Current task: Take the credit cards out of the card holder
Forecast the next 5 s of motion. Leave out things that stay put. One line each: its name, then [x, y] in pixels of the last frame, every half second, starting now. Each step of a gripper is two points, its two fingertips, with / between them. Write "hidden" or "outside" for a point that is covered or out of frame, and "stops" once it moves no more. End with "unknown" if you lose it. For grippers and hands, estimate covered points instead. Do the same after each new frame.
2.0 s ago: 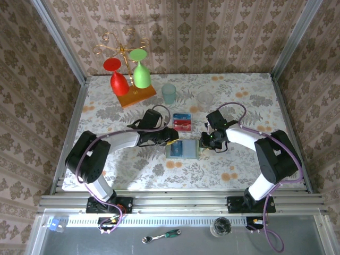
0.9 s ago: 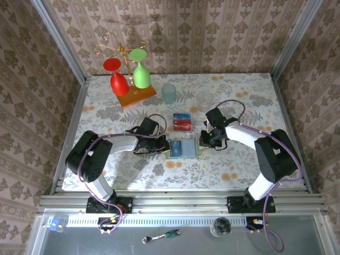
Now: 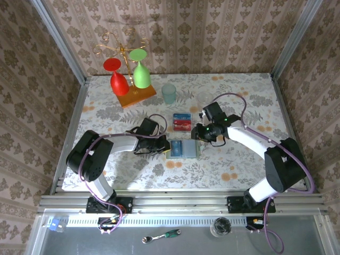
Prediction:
robot's right gripper: [192, 137]/[196, 138] [178, 144]/[182, 145] [178, 146]/[182, 147] [177, 147]/[180, 148] [180, 147]/[183, 148] stops

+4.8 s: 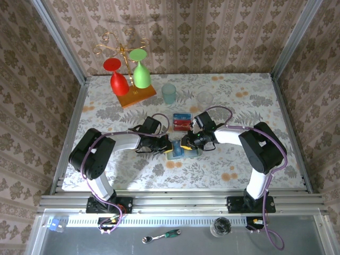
blue credit card: [178, 148] [180, 148] [181, 147] [184, 148] [186, 148] [187, 145] [189, 139] [188, 130] [186, 119] [185, 117] [183, 116]
robot's left gripper: [172, 149]/[172, 149] [172, 149]/[172, 149] [172, 149]/[172, 149] [172, 149]/[172, 149] [173, 148]/[173, 148] [173, 148]/[173, 148] [172, 148]/[173, 148] [171, 148]/[171, 148] [168, 144]/[168, 144] [161, 146]/[161, 146] [159, 145]/[159, 145]
robot's right gripper: [181, 145]/[183, 146] [182, 146]/[182, 146] [188, 143]/[189, 143] [187, 144]/[187, 144] [186, 146]/[187, 146] [188, 145]/[189, 145] [190, 137]/[190, 137] [192, 130]/[192, 130] [186, 115]/[186, 114] [184, 110]/[184, 109] [186, 113]/[187, 110]

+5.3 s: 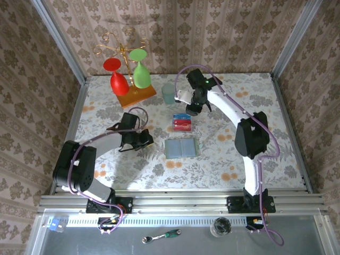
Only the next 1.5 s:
robot's left gripper: [153, 142]/[153, 142] [128, 137]/[135, 133] [103, 137]/[118, 130] [94, 132]/[113, 128]
robot's right gripper: [190, 112]/[192, 106] [203, 121]/[211, 110] [212, 129]/[229, 120] [223, 121]/[242, 118]

